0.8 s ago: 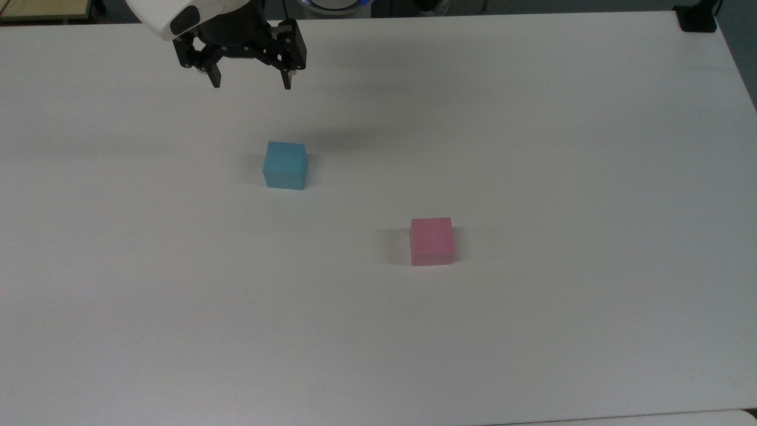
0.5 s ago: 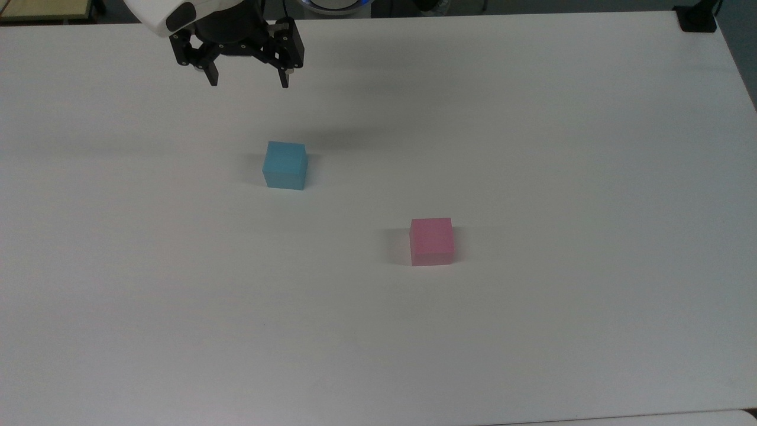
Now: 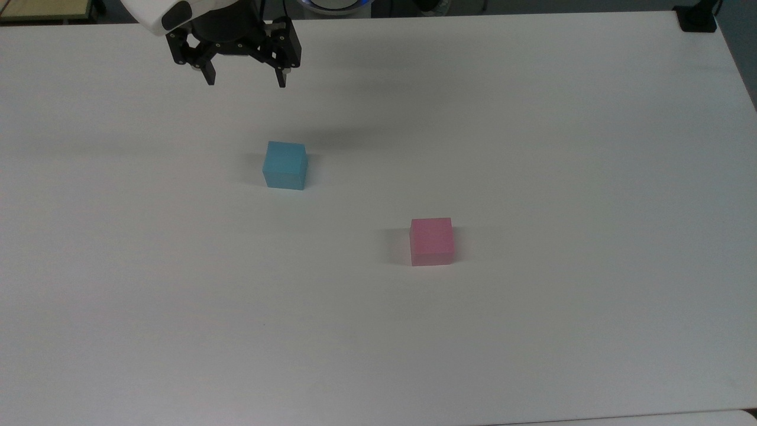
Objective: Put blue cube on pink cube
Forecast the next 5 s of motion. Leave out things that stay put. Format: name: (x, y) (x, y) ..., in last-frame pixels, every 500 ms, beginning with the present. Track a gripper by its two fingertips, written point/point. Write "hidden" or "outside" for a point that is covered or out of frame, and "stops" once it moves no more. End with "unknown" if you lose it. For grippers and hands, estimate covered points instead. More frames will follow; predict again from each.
blue cube: (285, 166) (285, 166) (285, 166) (285, 166) (285, 166) (285, 166) (287, 167) (270, 135) (268, 101) (359, 140) (414, 177)
gripper: (216, 79)/(280, 81) (213, 77)/(278, 80) (211, 76)/(276, 79) (222, 85)/(284, 88) (240, 128)/(294, 135) (257, 153)/(308, 159) (270, 163)/(306, 167) (253, 136)/(289, 141) (242, 90)/(282, 96) (333, 133)/(374, 137) (395, 172)/(435, 175)

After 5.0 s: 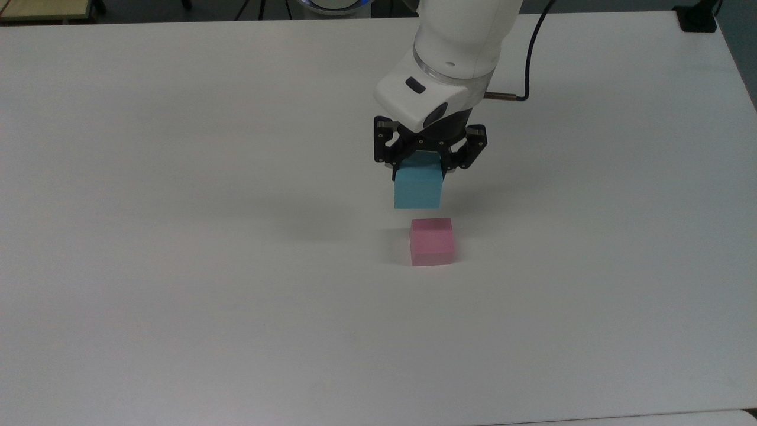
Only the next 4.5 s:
blue cube: (419, 180) (426, 201) (429, 220) (432, 228) (438, 226) stops
gripper: (396, 175)/(436, 179) (407, 202)/(445, 206) (408, 215)/(444, 219) (413, 225)/(448, 228) (419, 223)/(455, 225) (423, 221)/(459, 224) (417, 217)/(472, 221) (410, 166)/(470, 172) (298, 62)/(364, 72) (259, 45)/(324, 50)

